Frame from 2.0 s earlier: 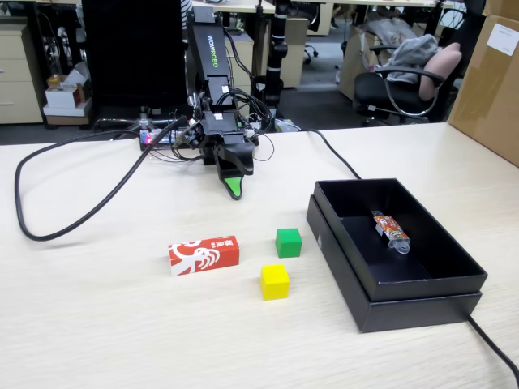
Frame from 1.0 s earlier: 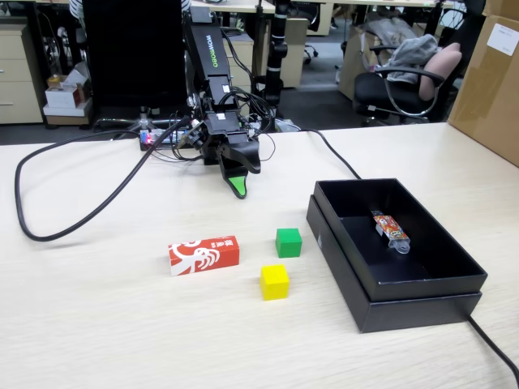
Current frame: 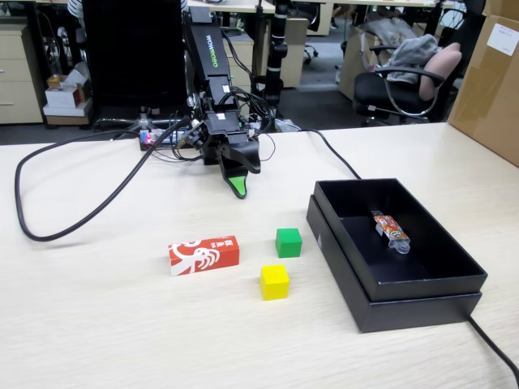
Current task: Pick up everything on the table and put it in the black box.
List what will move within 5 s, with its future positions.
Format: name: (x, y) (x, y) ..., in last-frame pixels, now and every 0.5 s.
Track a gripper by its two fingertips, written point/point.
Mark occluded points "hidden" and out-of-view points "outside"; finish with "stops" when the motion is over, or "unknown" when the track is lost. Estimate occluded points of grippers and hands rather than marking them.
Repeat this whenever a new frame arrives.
black robot gripper: (242, 198)/(257, 172) (242, 198)/(257, 172) (242, 198)/(257, 172) (242, 198)/(257, 172) (244, 197)/(259, 173) (246, 191)/(263, 173) (247, 171)/(263, 156) (255, 177)/(271, 171) (268, 201)/(285, 208) (280, 225)/(298, 245) (284, 237)/(297, 259)

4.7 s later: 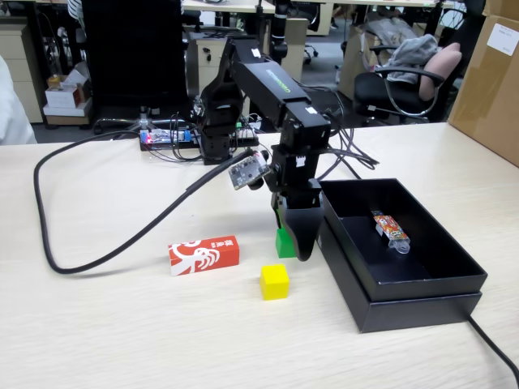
green cube: (289, 242) (288, 242) (287, 237) (314, 168) (343, 167) (354, 197) (346, 224) stops
red and white carton: (204, 255) (204, 255) (204, 255) (204, 255) (204, 255) (204, 255) (205, 255) (206, 254) (206, 254) (209, 248) (213, 237)
black robot gripper: (285, 235)/(303, 259) (284, 239)/(293, 259) (284, 235)/(290, 252) (307, 170)/(320, 181) (334, 170)/(350, 179) (345, 190)/(362, 202) (335, 191)/(356, 201) (289, 185)/(308, 195) (236, 218)/(243, 238) (224, 230)/(227, 250) (218, 229)/(220, 246)

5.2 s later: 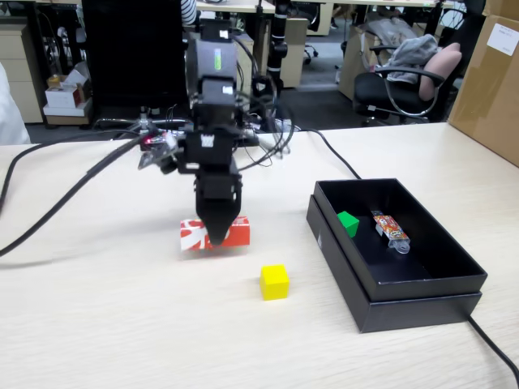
red and white carton: (215, 233) (315, 172) (362, 183) (361, 209) stops
yellow cube: (274, 282) (274, 282) (274, 282) (274, 282) (274, 282) (274, 282) (274, 281) (273, 279) (277, 259) (304, 166) (337, 152)
black robot gripper: (216, 229)/(217, 244) (308, 169)/(322, 179) (353, 178)/(372, 189) (353, 199)/(375, 210) (344, 181)/(378, 183) (286, 221)/(308, 235) (259, 248)/(273, 269) (264, 262)/(273, 282) (273, 255)/(280, 273) (296, 169)/(311, 178) (329, 156)/(348, 163)

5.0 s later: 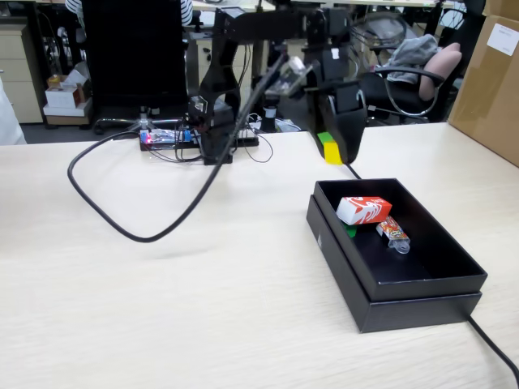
red and white carton: (364, 211) (364, 211) (373, 230) stops
yellow cube: (337, 152) (341, 173) (334, 215) stops
black robot gripper: (329, 156)/(348, 163) (333, 176)/(351, 186) (328, 181)/(351, 190) (293, 184)/(312, 189) (258, 187)/(274, 189) (223, 190)/(235, 189) (225, 196)/(235, 190) (228, 199)/(237, 185) (227, 198)/(234, 182) (225, 198)/(232, 180) (225, 198)/(231, 179)

